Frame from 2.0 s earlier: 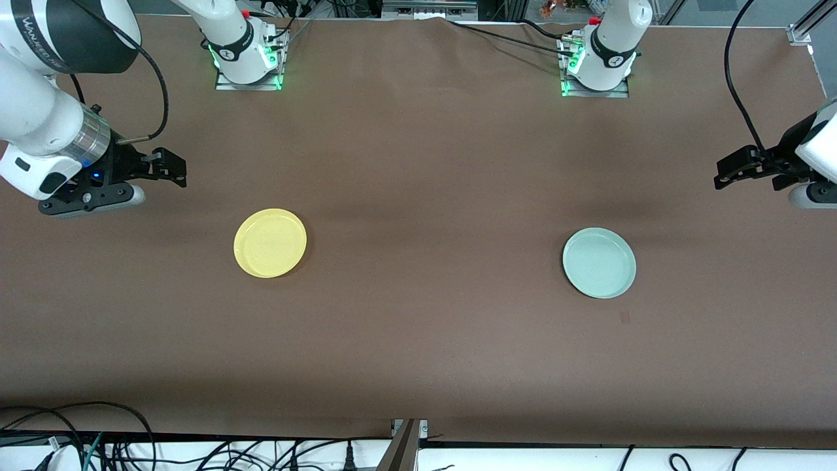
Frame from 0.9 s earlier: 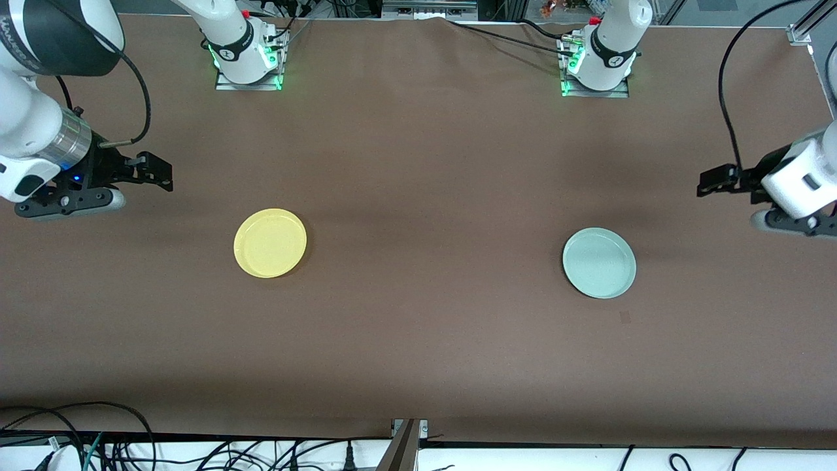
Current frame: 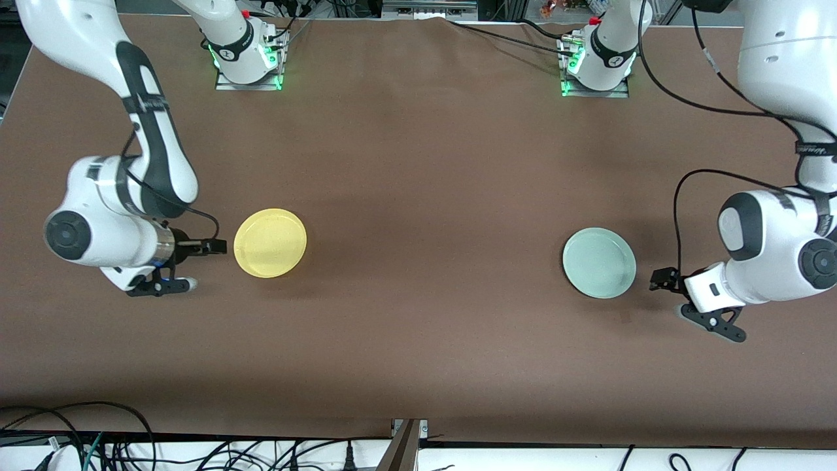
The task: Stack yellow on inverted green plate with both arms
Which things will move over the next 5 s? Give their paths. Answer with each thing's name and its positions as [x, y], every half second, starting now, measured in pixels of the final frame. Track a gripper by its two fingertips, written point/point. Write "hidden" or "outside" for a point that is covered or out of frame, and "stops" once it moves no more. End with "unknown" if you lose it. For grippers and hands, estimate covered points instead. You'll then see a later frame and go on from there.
yellow plate: [269, 243] [269, 243] [269, 243] [274, 244] [264, 256] [246, 275] [245, 276] [245, 276] [245, 276] [250, 275] [259, 274]
pale green plate: [599, 263] [599, 263] [599, 263] [595, 271] [587, 267] hidden [507, 242] [488, 232] [459, 226] [445, 224] [446, 225]
robot's left gripper: [652, 287]/[688, 304] [619, 287]/[649, 305] [615, 285]/[634, 298] [623, 291]/[624, 291] [620, 290]/[620, 291] [609, 290]/[610, 291] [521, 244]/[522, 245] [491, 227]/[492, 227] [443, 222]/[457, 226] [395, 227]/[428, 236] [460, 260]/[500, 262]
robot's right gripper: [186, 253]/[223, 250] [209, 254]/[243, 252] [231, 246]/[253, 245] [241, 243]/[242, 243] [226, 253]/[227, 253] [209, 265]/[210, 265] stops

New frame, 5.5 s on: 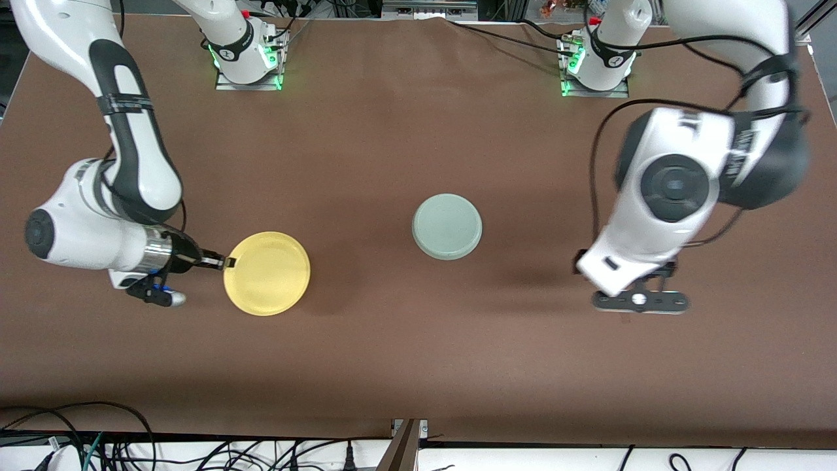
yellow plate: [267, 273] [342, 246] [418, 219] [439, 216] [446, 217] stops
robot's left gripper: [589, 273]/[640, 274] [666, 221]/[722, 225] [736, 181]/[791, 181] [730, 159]/[787, 167] [724, 162]/[782, 172] [717, 167]/[775, 176] stops
robot's right gripper: [231, 262]/[232, 263] [307, 242]/[308, 242] [386, 211]/[387, 211] [412, 201]/[412, 201] [414, 207]/[415, 207] [408, 205]/[422, 210] [371, 205]/[402, 216] [263, 211]/[298, 224] [192, 210]/[228, 228] [140, 181]/[184, 193] [134, 156]/[181, 158]

